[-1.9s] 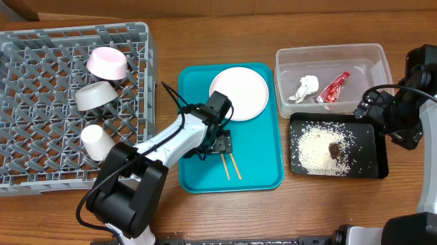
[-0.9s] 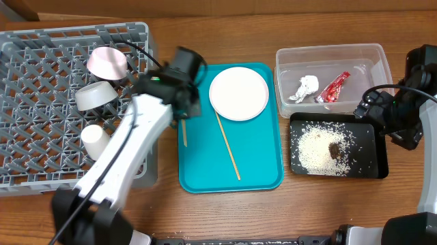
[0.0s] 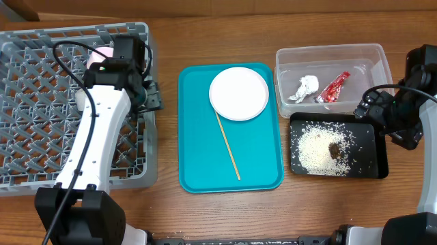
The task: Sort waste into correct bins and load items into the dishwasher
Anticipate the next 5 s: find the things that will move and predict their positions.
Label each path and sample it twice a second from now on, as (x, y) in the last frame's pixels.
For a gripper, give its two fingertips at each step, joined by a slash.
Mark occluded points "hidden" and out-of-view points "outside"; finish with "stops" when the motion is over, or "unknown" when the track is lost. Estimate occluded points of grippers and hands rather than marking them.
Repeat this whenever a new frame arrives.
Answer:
wooden chopstick: (227, 145) (227, 145) (226, 145) (205, 145) (166, 114) hidden hidden hidden hidden hidden hidden
pale pink plate: (239, 94) (239, 94) (239, 94) (239, 94) (239, 94) (239, 94) (239, 94) (239, 94) (224, 104) (194, 71) (160, 61)
robot's left gripper: (132, 109)/(156, 104) (209, 132)/(233, 130) (209, 151)/(231, 151) (207, 156)/(208, 156) (170, 100)/(170, 100) (126, 106)/(144, 103) (190, 90)/(214, 95) (239, 107)/(259, 123) (240, 128)/(241, 128) (242, 100)/(242, 100) (168, 60)/(168, 60)

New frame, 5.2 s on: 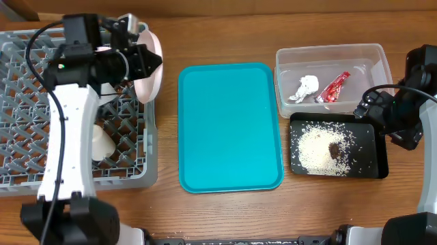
pale pink plate: (148, 66) (143, 80) (139, 91) stops
robot's left gripper: (160, 61)/(160, 61) (131, 71)/(148, 57) (101, 107)/(136, 93) (104, 138)/(143, 129) (102, 164)/(145, 158) (105, 175)/(147, 169) (105, 175)/(147, 169) (105, 175)/(147, 169) (105, 175)/(147, 169) (105, 175)/(147, 169) (122, 146)/(160, 145)
robot's right gripper: (357, 118)/(392, 140) (357, 118)/(392, 139) (318, 84)/(350, 94) (316, 94)/(351, 99) (331, 132)/(370, 137) (331, 132)/(371, 137) (337, 128)/(380, 125) (318, 138)/(355, 133) (315, 140)/(351, 135) stops

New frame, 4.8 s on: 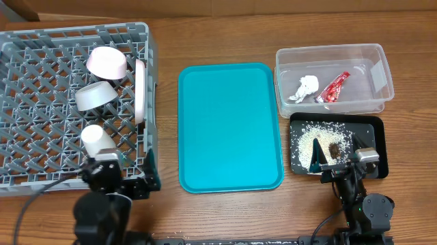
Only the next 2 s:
robot's left gripper: (110, 155)/(150, 151) (128, 139)/(164, 141) (131, 144)/(166, 145) stops

